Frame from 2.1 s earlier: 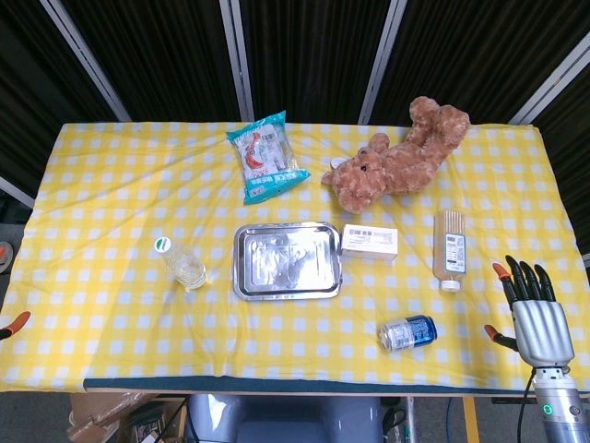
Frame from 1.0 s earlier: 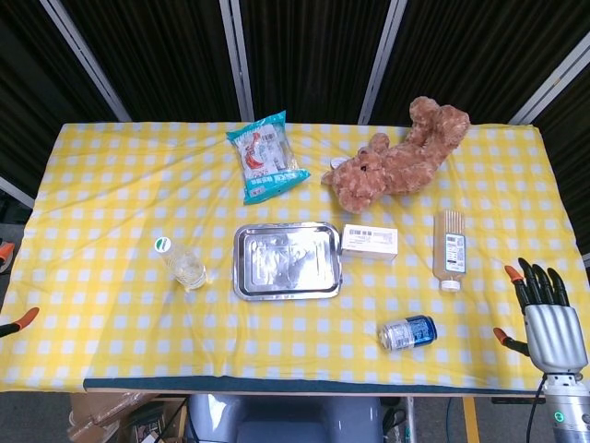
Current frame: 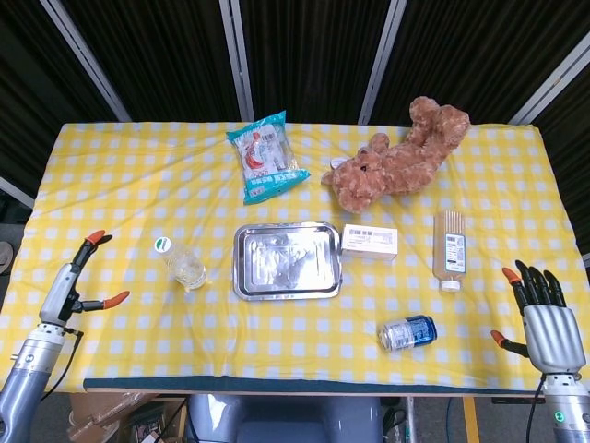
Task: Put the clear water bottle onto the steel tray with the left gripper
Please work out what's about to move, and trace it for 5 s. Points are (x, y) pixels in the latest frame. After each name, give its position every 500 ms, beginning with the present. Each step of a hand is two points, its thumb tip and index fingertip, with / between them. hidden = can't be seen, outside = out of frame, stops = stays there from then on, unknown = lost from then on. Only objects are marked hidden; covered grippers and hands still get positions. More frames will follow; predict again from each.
clear water bottle: (183, 265) (183, 265) (183, 265) (184, 265) (182, 262) (180, 256) (194, 245) (211, 229) (200, 232) (203, 242) (209, 229)
left hand: (129, 293)/(104, 232) (152, 287)/(128, 231) (175, 280)/(155, 228) (200, 277)/(186, 232) (199, 270)/(196, 243) (197, 264)/(194, 241) (214, 257)/(212, 230) (234, 245)/(233, 213) (220, 246)/(219, 218) (220, 253)/(219, 229) (232, 245)/(233, 213)

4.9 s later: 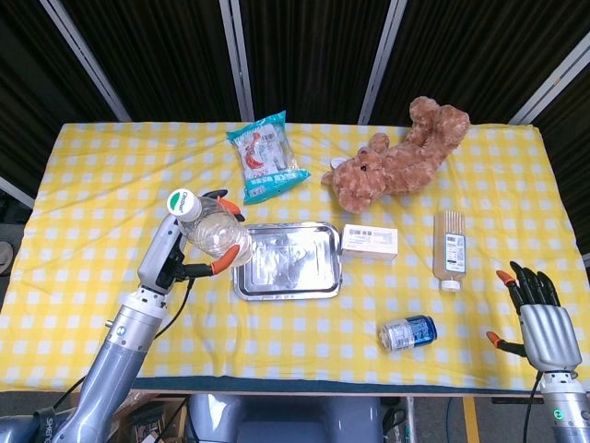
clear water bottle: (214, 229) (190, 231) (178, 231) (239, 249) (204, 242) (203, 241) (246, 252) (194, 235) (272, 253) (276, 242) (286, 246)
left hand: (238, 246)/(239, 212) (211, 244)/(211, 215) (198, 241)/(195, 216) (258, 261)/(256, 235) (224, 252)/(222, 226) (222, 254)/(220, 228) (263, 265)/(261, 239) (212, 248)/(210, 224) (287, 268)/(284, 240) (291, 251)/(285, 227) (301, 258)/(296, 233)
right hand: (487, 332)/(497, 271) (486, 333)/(496, 271) (484, 333)/(493, 271) (481, 334)/(490, 273) (480, 336)/(488, 275) (475, 335)/(482, 274) (477, 335)/(484, 273) (472, 336)/(478, 275) (478, 333)/(485, 272) (478, 335)/(487, 273) (480, 333)/(490, 272)

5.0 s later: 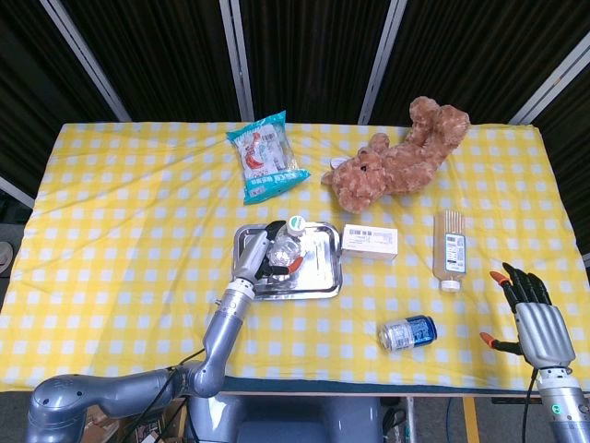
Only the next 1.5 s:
clear water bottle: (286, 246) (286, 249) (285, 258) (280, 259)
left hand: (301, 258)/(296, 233) (301, 261)/(296, 236) (301, 273)/(298, 237) (285, 277)/(280, 227)

